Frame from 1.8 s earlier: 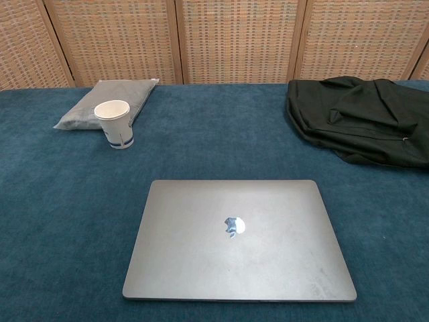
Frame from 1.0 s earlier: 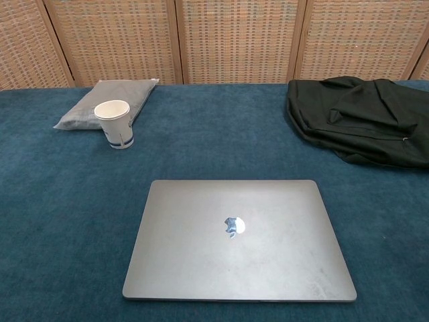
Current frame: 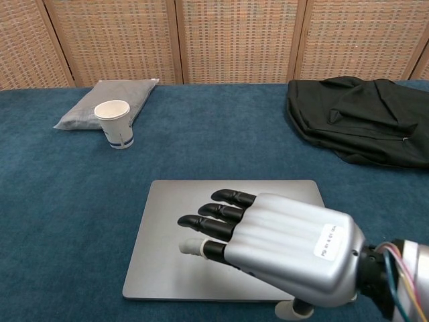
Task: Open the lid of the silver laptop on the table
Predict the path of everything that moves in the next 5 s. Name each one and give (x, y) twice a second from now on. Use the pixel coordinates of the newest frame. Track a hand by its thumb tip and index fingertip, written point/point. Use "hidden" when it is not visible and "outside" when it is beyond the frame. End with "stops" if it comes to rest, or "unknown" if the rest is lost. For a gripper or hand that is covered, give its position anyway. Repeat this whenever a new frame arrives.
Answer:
silver laptop: (237, 237) (237, 237) (237, 237) (234, 233) (232, 218) (238, 201) (250, 196) (258, 191) (260, 185) (260, 182) (259, 179)
left robot hand: outside outside outside outside outside outside outside (0, 211)/(34, 165) (46, 217)/(90, 180) (105, 224)/(154, 197) (139, 211)/(188, 203)
right robot hand: (276, 310)/(180, 247) (259, 311)/(170, 254) (255, 308)/(171, 252) (242, 298)/(168, 249) (241, 264)/(166, 220) (270, 203)/(185, 158) (293, 166)/(230, 126) (301, 144)/(250, 100) (300, 133)/(256, 83) (300, 127)/(259, 74) (294, 124)/(253, 70)

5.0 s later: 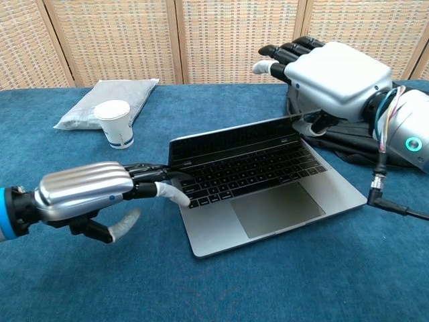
silver laptop: (259, 179) (259, 178) (258, 175) (257, 172) (254, 164) (251, 156) (246, 150) (244, 146) stops
left robot hand: (139, 211)/(188, 203) (157, 213)/(206, 207) (175, 214)/(221, 209) (187, 214)/(231, 212) (196, 215)/(236, 215) (198, 217)/(238, 215) (202, 214)/(242, 214) (203, 212)/(244, 210) (201, 209)/(241, 206) (199, 206)/(240, 203) (193, 196)/(236, 190)
right robot hand: (294, 124)/(253, 70) (295, 122)/(258, 69) (295, 117)/(258, 64) (291, 111)/(253, 57) (280, 95)/(245, 40) (260, 85)/(228, 32) (235, 75)/(205, 22) (220, 73)/(192, 21) (205, 72)/(180, 20) (199, 70)/(175, 17) (229, 60)/(205, 3)

